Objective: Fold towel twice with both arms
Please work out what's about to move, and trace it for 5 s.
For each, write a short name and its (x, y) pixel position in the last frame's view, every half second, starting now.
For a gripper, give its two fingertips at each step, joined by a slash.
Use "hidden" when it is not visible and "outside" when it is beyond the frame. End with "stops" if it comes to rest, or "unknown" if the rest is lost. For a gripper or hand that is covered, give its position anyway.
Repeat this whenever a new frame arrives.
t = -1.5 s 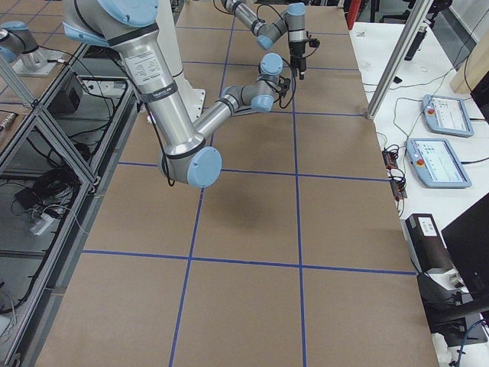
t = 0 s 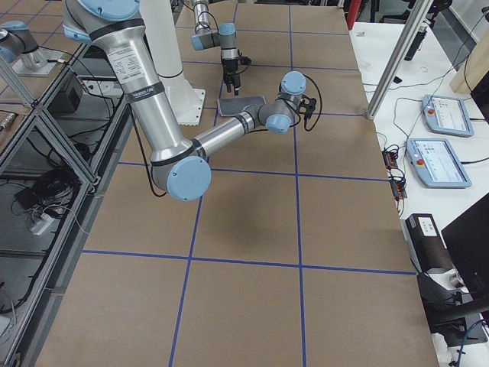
grey and pink towel: (241, 106) (241, 106) (241, 106) (241, 106) (241, 106) (241, 106) (242, 106) (244, 106) (246, 105) (251, 104) (256, 103)
robot's left gripper: (228, 89)/(235, 92) (219, 92)/(226, 95) (215, 95)/(221, 98) (215, 96)/(221, 99) (216, 97)/(221, 99) (217, 98)/(221, 100) (219, 98)/(221, 100) (220, 98)/(221, 98) (228, 96)/(228, 96) (241, 92)/(241, 92) (247, 93)/(247, 93)

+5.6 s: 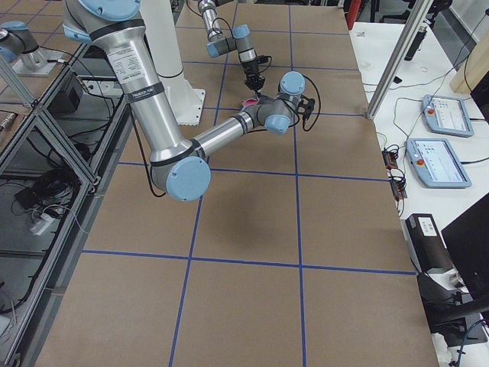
grey and pink towel: (263, 103) (266, 103) (269, 103) (272, 103) (274, 103) stops
robot's left gripper: (258, 94)/(259, 94) (264, 97)/(265, 97) (268, 96)/(269, 96) (271, 95)/(272, 95) (275, 94)/(275, 94) (277, 95)/(278, 94) (280, 97)/(281, 97) (282, 99)/(283, 99) (284, 99)/(285, 99) (281, 103)/(292, 99) (283, 101)/(298, 95)

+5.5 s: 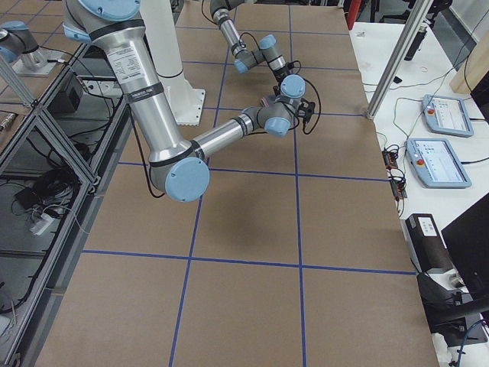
robot's left gripper: (286, 99)/(301, 93) (287, 100)/(302, 94) (293, 96)/(308, 89) (309, 77)/(325, 71) (315, 52)/(328, 51) (308, 25)/(312, 31) (300, 8)/(298, 16) outside/(289, 3) outside outside outside
robot's right gripper: (287, 107)/(280, 125) (287, 107)/(280, 125) (287, 107)/(280, 125) (288, 107)/(282, 125) (300, 127)/(296, 145) (309, 140)/(307, 158) (318, 178)/(322, 196) (306, 201)/(310, 225) (289, 213)/(289, 239) (284, 215)/(283, 242) (284, 216)/(283, 242)

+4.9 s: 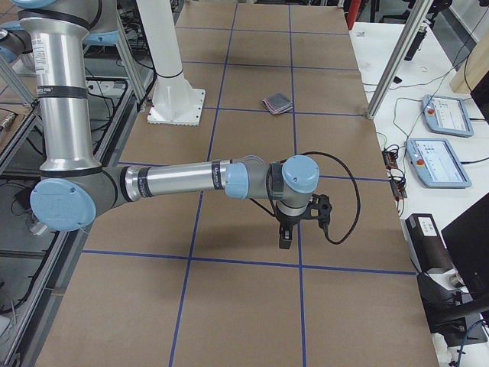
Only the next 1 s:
robot's right gripper: (284, 216)/(283, 242) (276, 224)/(273, 250) (268, 230)/(265, 257)

